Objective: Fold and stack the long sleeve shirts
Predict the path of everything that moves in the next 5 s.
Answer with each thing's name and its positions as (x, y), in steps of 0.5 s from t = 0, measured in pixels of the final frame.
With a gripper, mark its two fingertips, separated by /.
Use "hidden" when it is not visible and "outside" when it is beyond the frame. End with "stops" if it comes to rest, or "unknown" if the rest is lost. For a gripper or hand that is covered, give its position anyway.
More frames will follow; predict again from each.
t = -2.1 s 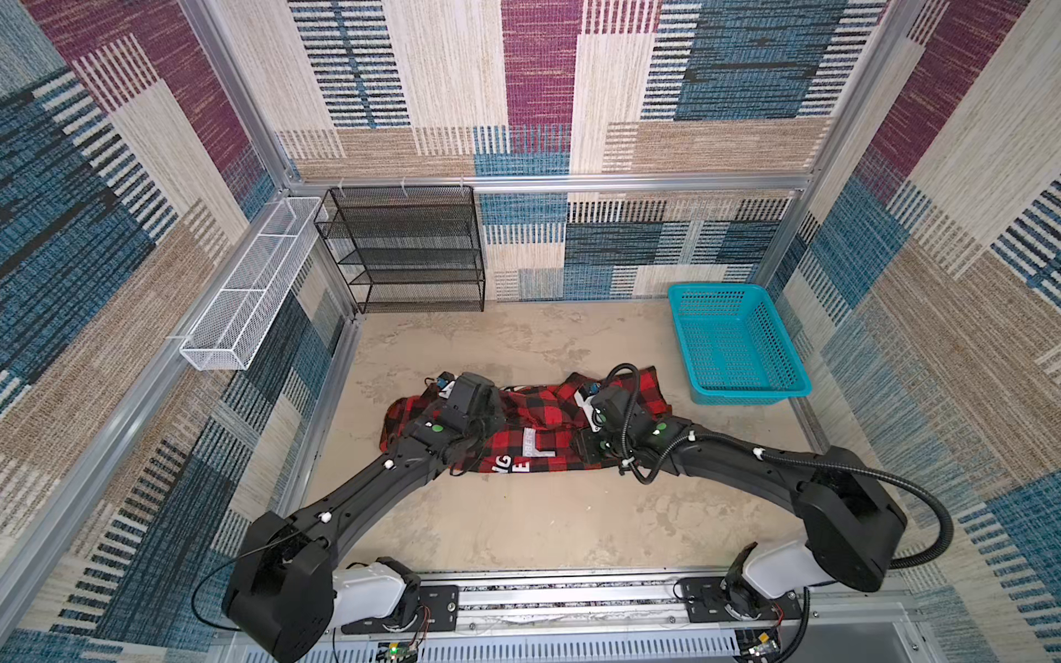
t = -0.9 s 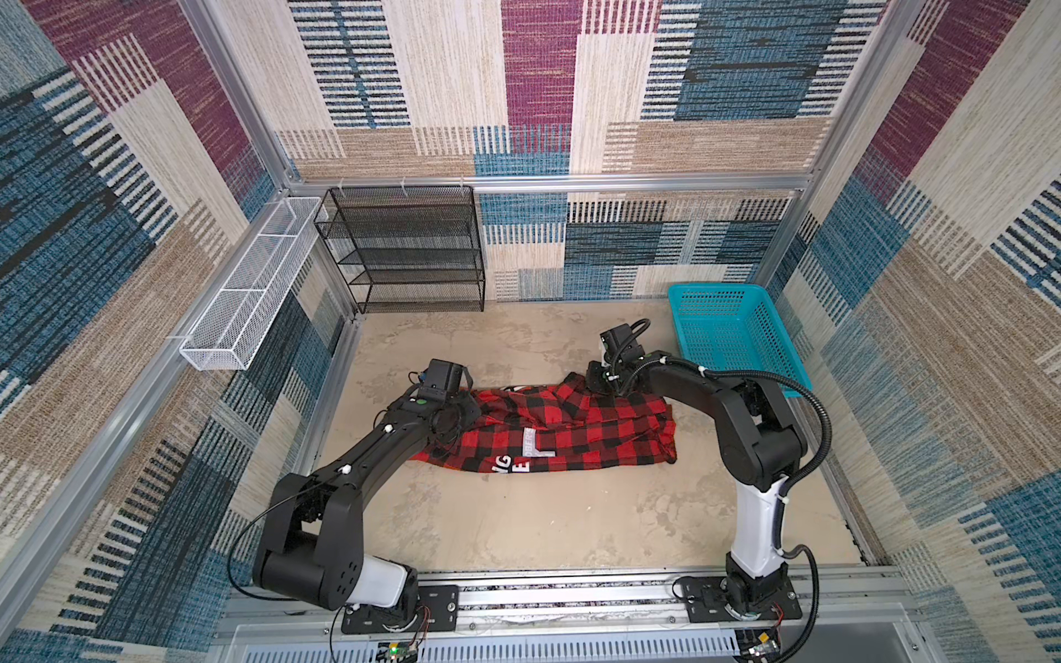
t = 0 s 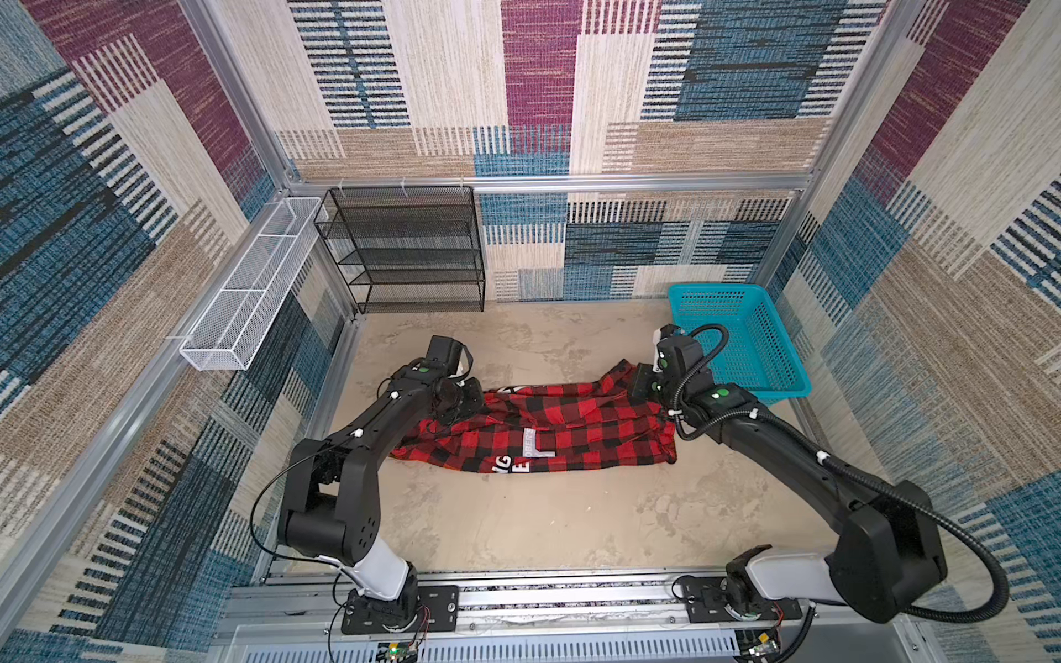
robot's left gripper: (479, 409)/(479, 409) (484, 420)/(484, 420) (476, 420)/(476, 420) (473, 402)/(473, 402) (474, 403)/(474, 403) (469, 420)/(469, 420) (460, 428)/(460, 428) (459, 400)/(459, 400) (457, 398)/(457, 398) (429, 397)/(429, 397) (443, 419)/(443, 419)
robot's right gripper: (633, 376)/(634, 376) (653, 397)/(653, 398) (649, 389)/(658, 391) (637, 382)/(658, 387) (628, 401)/(647, 403) (634, 396)/(637, 396) (643, 386)/(649, 387) (634, 382)/(655, 384) (603, 415)/(614, 417) (609, 418)/(620, 421) (562, 401)/(577, 403)

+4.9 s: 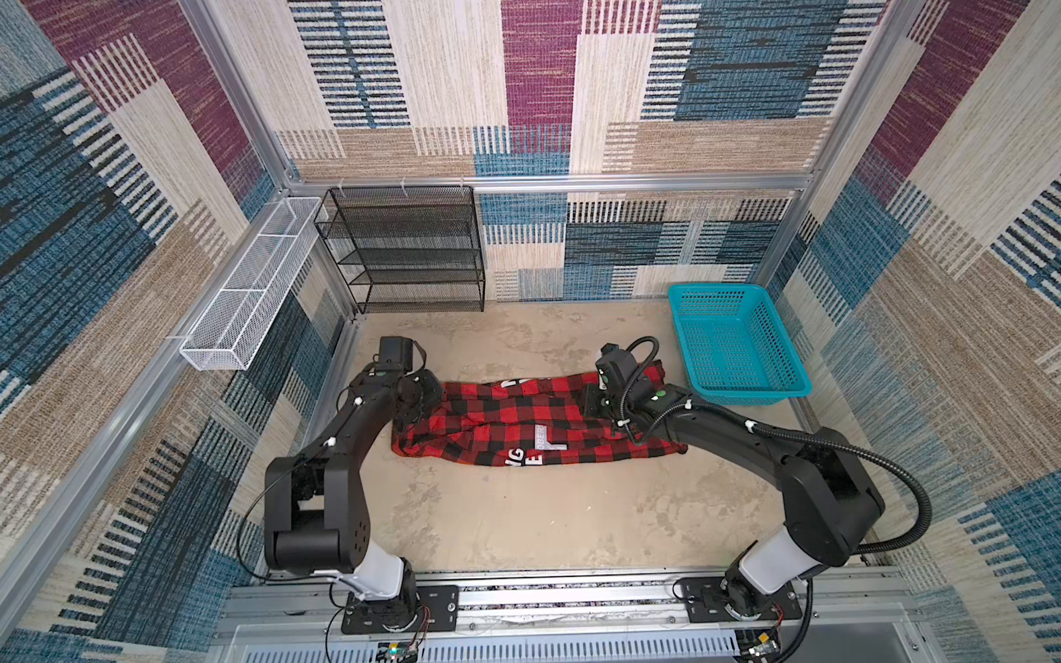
red and black plaid shirt: (539, 418) (544, 418) (538, 418) (539, 419) (540, 423) (524, 426) stops
robot's left gripper: (438, 400)/(438, 400) (433, 454)/(433, 454) (411, 428)/(411, 428) (473, 414)/(473, 414) (490, 389)/(490, 389) (496, 364)/(496, 364) (482, 385)/(482, 385) (502, 371)/(502, 371) (508, 355)/(508, 355) (506, 386)/(506, 386) (508, 386)/(508, 386)
robot's right gripper: (575, 399)/(591, 401) (548, 413)/(561, 415) (562, 399)/(579, 401) (626, 414)/(641, 417) (627, 434)/(640, 437) (576, 472)/(590, 474) (586, 440)/(602, 441) (565, 467)/(578, 467) (529, 472)/(545, 471) (534, 468)/(549, 466) (515, 484)/(532, 482)

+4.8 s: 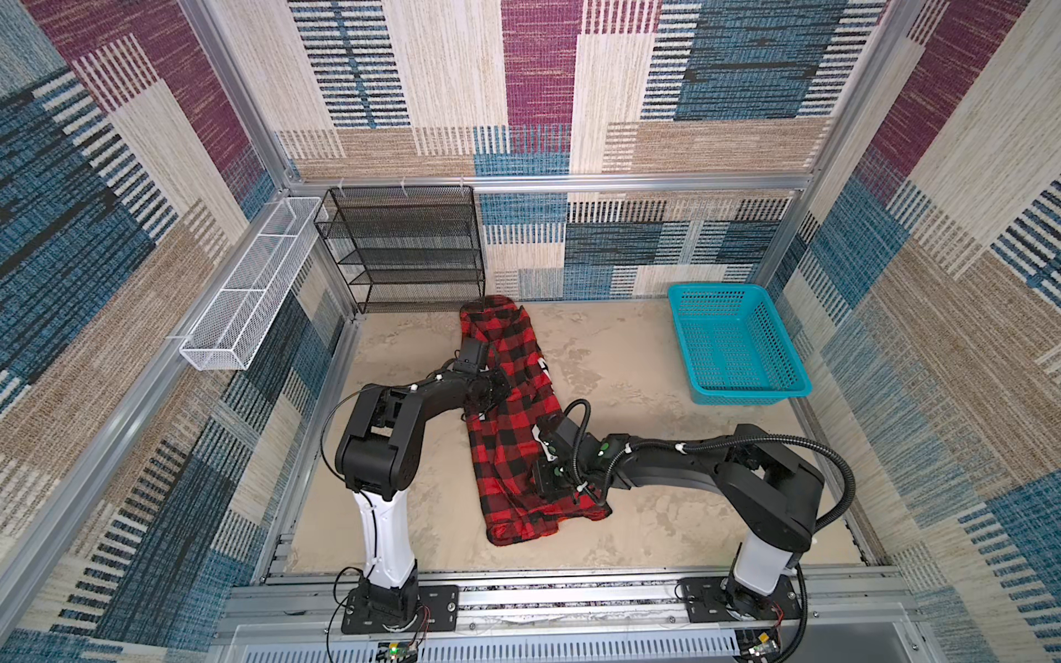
red and black plaid shirt: (519, 426) (519, 426) (519, 426) (519, 426) (517, 424) (512, 413) (508, 389) (502, 369) (495, 364) (489, 360) (487, 360)
robot's left gripper: (510, 392)/(510, 392) (491, 396)/(502, 388) (468, 504)/(488, 489) (477, 529)/(495, 511) (490, 520)/(493, 515) (488, 480)/(488, 480) (477, 433)/(477, 432) (471, 387)/(471, 386) (464, 374)/(470, 363) (448, 366)/(458, 351) (453, 363)/(464, 338)
robot's right gripper: (525, 485)/(539, 483) (542, 454)/(565, 453) (584, 490)/(608, 493) (574, 500)/(593, 504) (577, 505)/(581, 506) (557, 464)/(558, 464) (547, 416)/(548, 416) (538, 375)/(538, 375) (530, 370)/(542, 375) (524, 371)/(542, 374) (483, 397)/(497, 397)

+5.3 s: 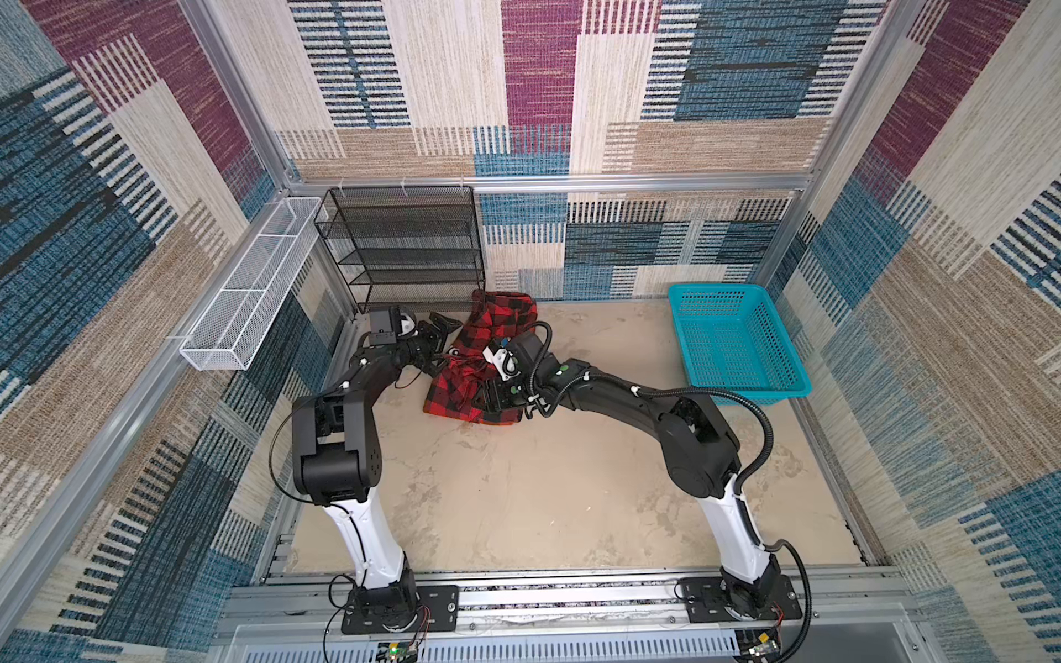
robot's left gripper: (451, 356)/(462, 324) (454, 367)/(462, 334) (454, 366)/(462, 332) (450, 370)/(456, 337) (441, 361)/(448, 328) (447, 369)/(457, 340) (466, 372)/(469, 368) (469, 368)/(471, 365) (470, 373)/(472, 372) (463, 365)/(464, 364) (463, 354)/(463, 354)
robot's right gripper: (472, 403)/(491, 400) (455, 398)/(475, 397) (450, 396)/(471, 397) (453, 371)/(473, 376) (467, 345)/(483, 354) (483, 344)/(500, 348) (531, 373)/(551, 375) (523, 367)/(536, 368) (521, 342)/(522, 342) (511, 337)/(526, 335) (512, 360)/(521, 359)

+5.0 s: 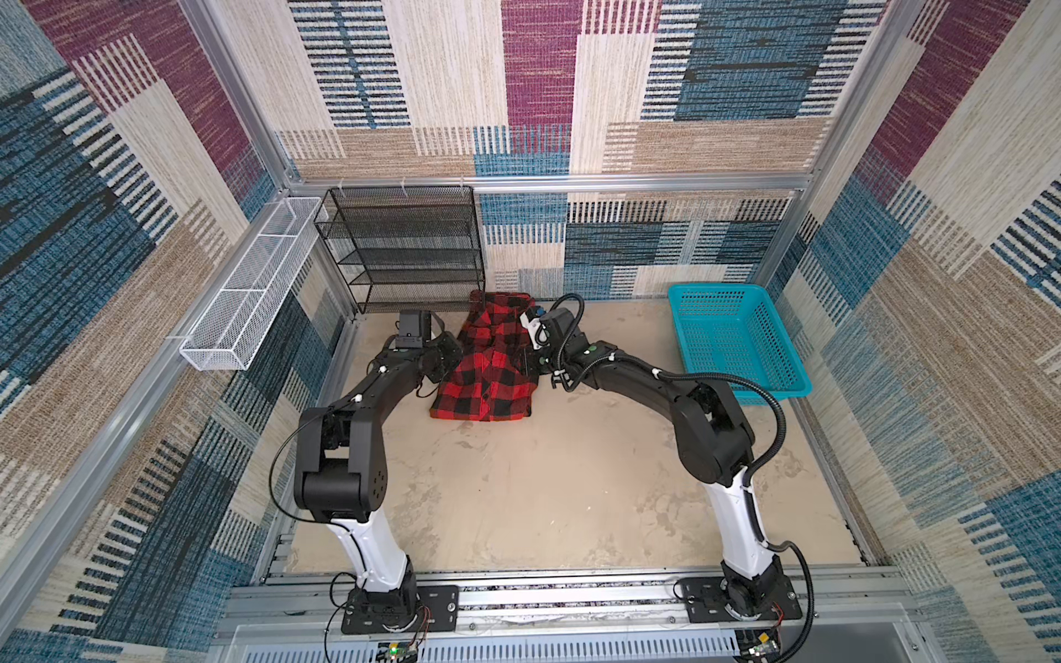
red and black plaid shirt: (491, 358) (489, 358) (504, 389) (519, 419) (516, 421) (534, 415) (543, 414) stops
robot's left gripper: (463, 354)/(463, 354) (466, 367)/(466, 367) (477, 372)/(477, 372) (465, 376)/(465, 376) (489, 413)/(489, 413) (509, 409)/(509, 409) (495, 401)/(504, 395) (443, 402)/(462, 382) (455, 398)/(473, 381) (460, 402)/(479, 388) (478, 399)/(491, 390)
robot's right gripper: (512, 360)/(521, 359) (506, 392)/(512, 392) (496, 435)/(502, 436) (506, 401)/(515, 401) (554, 389)/(563, 389) (564, 417)/(570, 418) (560, 399)/(571, 400) (505, 400)/(514, 399) (522, 415)/(528, 415) stops

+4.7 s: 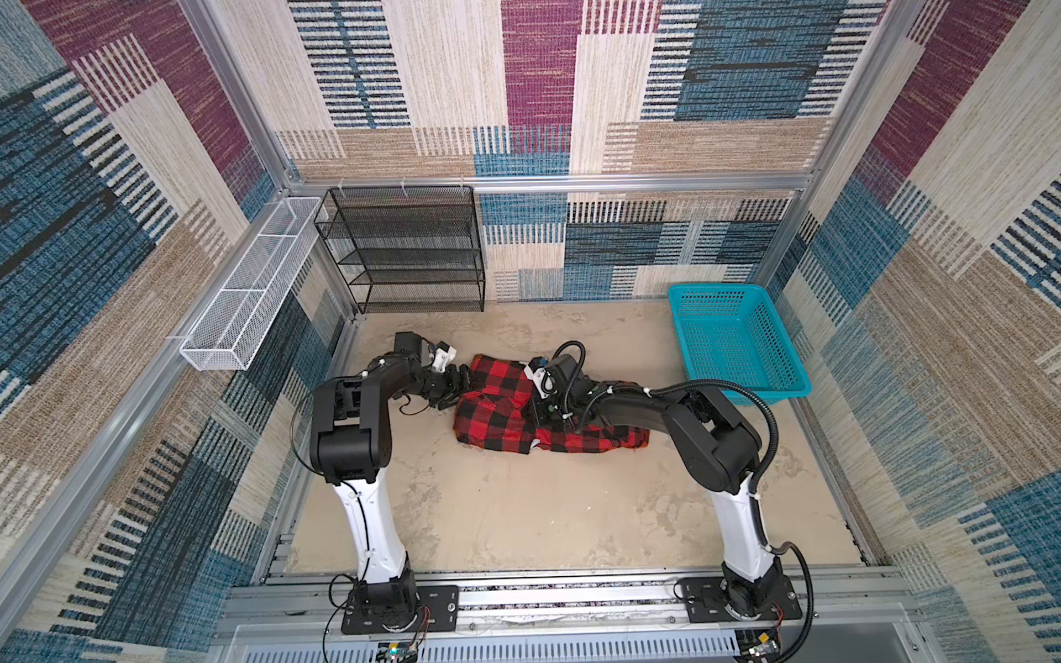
red and black plaid shirt: (537, 409) (543, 408) (531, 411) (517, 416) (508, 424) (519, 426) (540, 429) stops
robot's left gripper: (469, 399)/(486, 386) (486, 398)/(492, 395) (478, 394)/(481, 393) (452, 397)/(456, 396) (449, 393)/(454, 393) (480, 387)/(484, 388) (504, 391)/(522, 397) (534, 389)/(558, 391) (548, 384)/(572, 381) (502, 401)/(517, 396) (509, 406)/(522, 402)
robot's right gripper: (525, 416)/(530, 414) (529, 413)/(533, 412) (537, 413)/(547, 412) (547, 408)/(560, 406) (536, 408)/(548, 406) (552, 422)/(564, 421) (578, 429)/(591, 429) (594, 435)/(608, 435) (598, 435)/(616, 437) (551, 441)/(573, 443) (568, 439)/(570, 440)

